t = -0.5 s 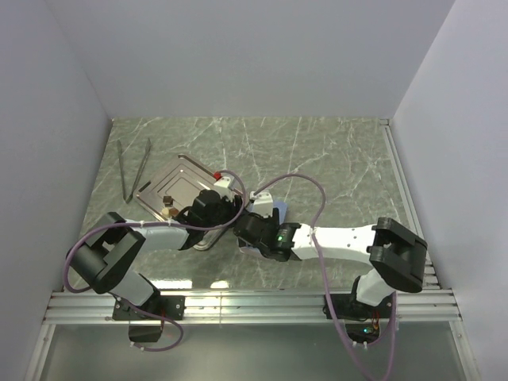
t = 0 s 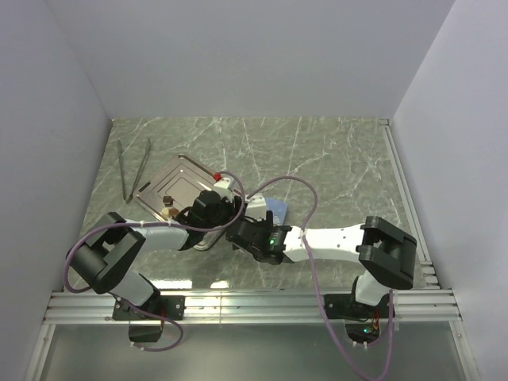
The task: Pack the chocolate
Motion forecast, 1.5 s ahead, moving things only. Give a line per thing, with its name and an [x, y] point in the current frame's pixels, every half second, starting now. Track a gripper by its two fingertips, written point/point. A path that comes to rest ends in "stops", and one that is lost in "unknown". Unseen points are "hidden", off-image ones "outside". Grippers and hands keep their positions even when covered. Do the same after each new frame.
robot's left gripper: [240, 213]/[251, 216] [241, 214]/[251, 217] [221, 197]/[244, 202] [150, 159]/[175, 151]
robot's right gripper: [238, 235]/[260, 231] [264, 215]/[288, 215] [293, 184]/[317, 189] [325, 162]/[349, 169]

